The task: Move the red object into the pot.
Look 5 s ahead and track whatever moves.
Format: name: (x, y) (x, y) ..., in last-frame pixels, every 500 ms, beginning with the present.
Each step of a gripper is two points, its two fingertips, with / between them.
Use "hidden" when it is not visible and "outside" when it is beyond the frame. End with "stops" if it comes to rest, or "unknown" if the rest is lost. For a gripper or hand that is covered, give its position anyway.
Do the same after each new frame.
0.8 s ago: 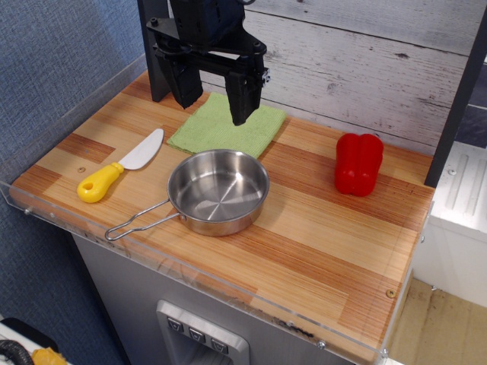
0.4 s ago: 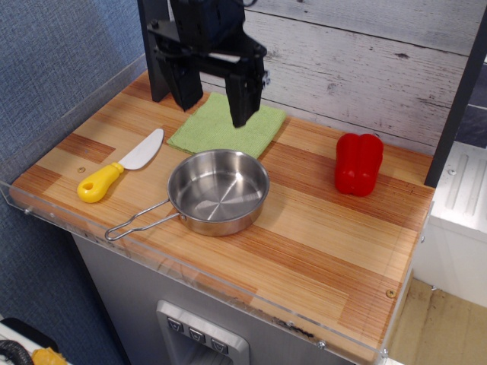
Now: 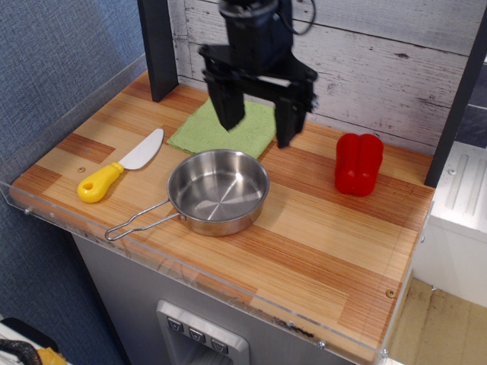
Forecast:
red bell pepper: (358, 164) (358, 164) (353, 160) (345, 156) (335, 158) (325, 121) (263, 93) (216, 115) (196, 155) (189, 171) (203, 166)
black robot gripper: (230, 129)/(284, 147) (291, 149)/(350, 167) (307, 151)/(365, 166) (309, 163)/(366, 175) (304, 178)/(355, 189) (293, 146)/(341, 156) (223, 121)/(264, 133) (174, 140)/(209, 156) (153, 175)/(188, 197) (148, 189)/(182, 213) (162, 184)/(198, 206)

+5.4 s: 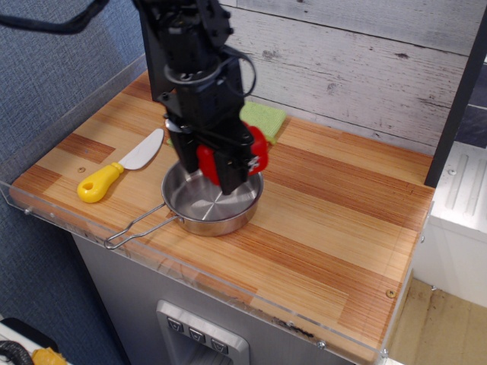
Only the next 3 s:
red bell pepper: (233, 154) (224, 151) (206, 152) (209, 177) (210, 192) stops
black robot gripper: (190, 172)/(228, 193) (182, 169)/(219, 190) (166, 171)/(201, 192) (165, 188)/(203, 211) (161, 192)/(202, 218) (148, 136)/(196, 161) (139, 86)/(191, 108)

